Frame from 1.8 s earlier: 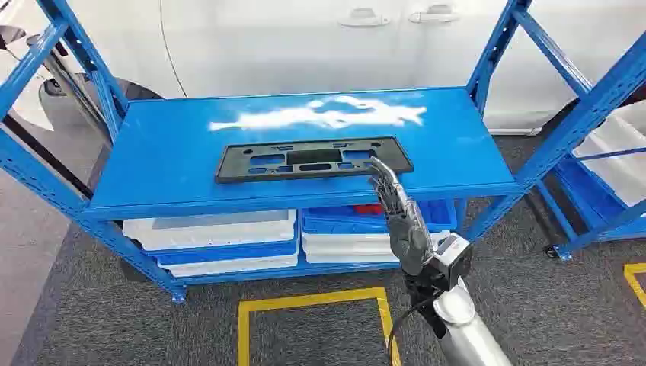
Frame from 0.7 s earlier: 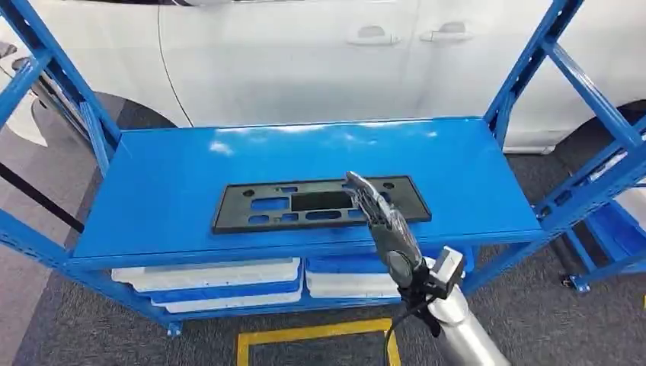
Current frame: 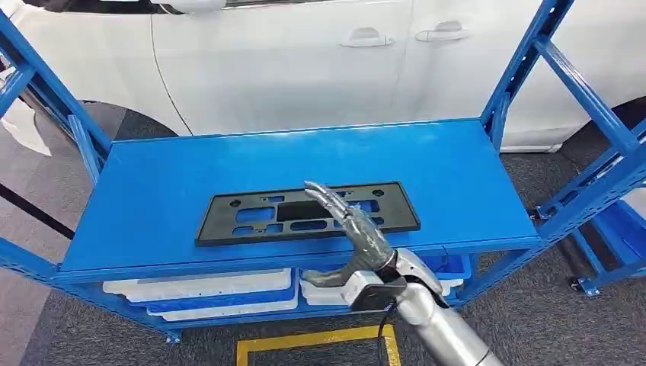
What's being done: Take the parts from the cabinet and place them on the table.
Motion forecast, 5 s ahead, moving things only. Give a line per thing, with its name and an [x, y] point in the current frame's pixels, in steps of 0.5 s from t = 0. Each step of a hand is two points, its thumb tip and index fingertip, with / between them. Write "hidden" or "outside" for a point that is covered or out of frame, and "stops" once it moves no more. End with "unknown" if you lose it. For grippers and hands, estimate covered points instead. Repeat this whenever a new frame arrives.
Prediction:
black license plate frame: [308, 212] [324, 213] [324, 215] [324, 217] [321, 216] [326, 213] [330, 194] [336, 192] [343, 155] [389, 125] [444, 163]
right robot hand: [302, 276]/[305, 183] [296, 266]/[270, 217] [290, 267]/[258, 222] [284, 268]/[247, 227] [284, 253]/[250, 211] [294, 236]/[264, 192] [331, 210]/[324, 193] [334, 208]/[328, 191] [334, 184]/[339, 167] [375, 179]/[390, 157] [437, 229]/[441, 195]

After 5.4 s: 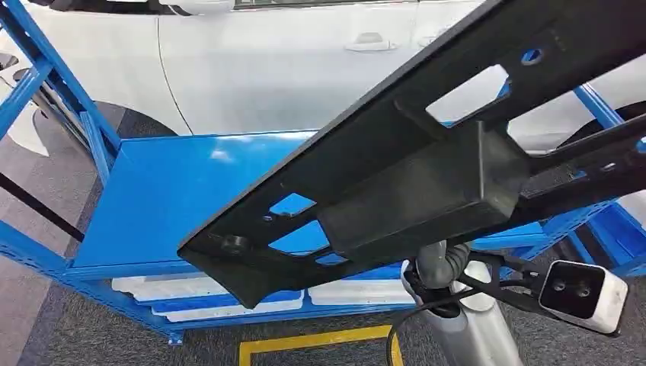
black license plate frame: [434, 167] [437, 156] [445, 139] [449, 137] [449, 147] [439, 136] [438, 177] [437, 210] [420, 174] [387, 139] [421, 160]
right robot hand: [432, 239]/[436, 202] [438, 227]/[442, 193] [449, 208]/[451, 175] [453, 207]/[455, 174] [452, 219]/[454, 185] [445, 212]/[447, 178] [436, 254]/[444, 220] [426, 289]/[440, 257] [403, 255]/[420, 224] [373, 214]/[402, 188] [411, 233]/[434, 205]

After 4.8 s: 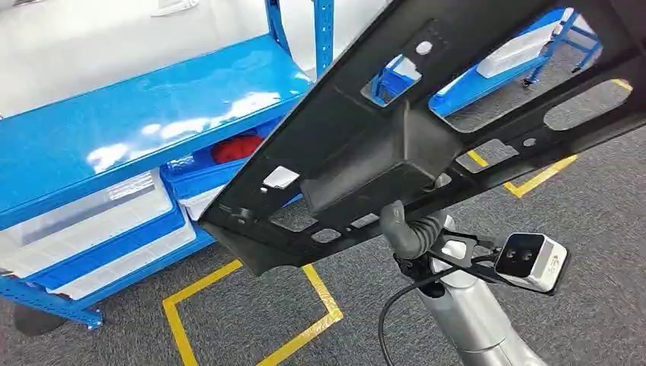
black license plate frame: [399, 131] [454, 202] [459, 214] [412, 192] [360, 163] [352, 166] [379, 182] [407, 190] [421, 188] [420, 207] [407, 196]
right robot hand: [392, 205]/[420, 180] [440, 275]/[456, 243] [442, 286]/[459, 255] [393, 273]/[413, 244] [336, 259]/[360, 233] [332, 260]/[355, 234] [359, 272]/[382, 242] [388, 274]/[411, 244] [404, 266]/[426, 237] [406, 289]/[429, 259] [389, 279]/[414, 250]

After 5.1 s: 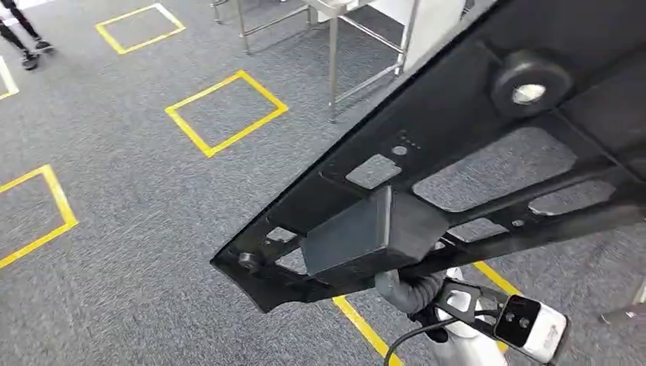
black license plate frame: [404, 192] [333, 166] [289, 162] [273, 161] [278, 157] [282, 161] [285, 164] [286, 167] [290, 166] [293, 165] [297, 164]
right robot hand: [385, 275]/[410, 246] [323, 252]/[352, 221] [291, 239]/[318, 209] [279, 238]/[306, 208] [282, 234]/[309, 205] [285, 236]/[312, 207] [288, 238]/[315, 210] [289, 240]/[316, 211] [293, 239]/[321, 211] [296, 238]/[324, 210] [300, 236]/[327, 209]

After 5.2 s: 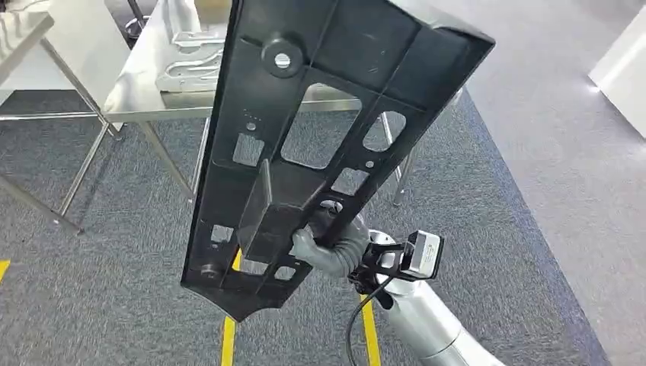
black license plate frame: [298, 164] [298, 162] [295, 159] [293, 159] [293, 158] [293, 158] [306, 159] [323, 143] [326, 122] [267, 97] [236, 102]
right robot hand: [301, 236]/[328, 208] [300, 234]/[327, 206] [298, 231]/[325, 203] [296, 230]/[323, 202] [296, 229]/[323, 201] [296, 228]/[323, 201] [304, 226]/[331, 200] [312, 215]/[341, 191] [313, 195]/[338, 172] [286, 146]/[285, 121] [269, 129]/[252, 106]

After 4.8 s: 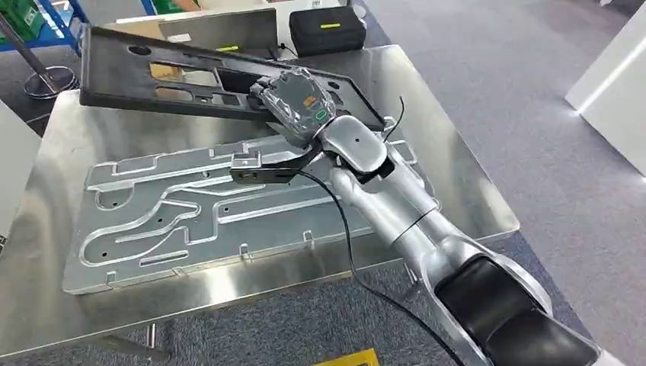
black license plate frame: [232, 83] [248, 132] [281, 181] [292, 196] [286, 198] [285, 196] [290, 186] [295, 177] [304, 162] [319, 136] [328, 121]
right robot hand: [271, 117]/[253, 90] [272, 151]/[255, 131] [290, 192]/[275, 174] [294, 207]/[279, 184] [277, 201]/[268, 149] [305, 209]/[302, 140] [398, 240]/[405, 168] [490, 270]/[508, 197] [548, 294]/[569, 227] [555, 308]/[570, 260] [558, 316]/[570, 280]

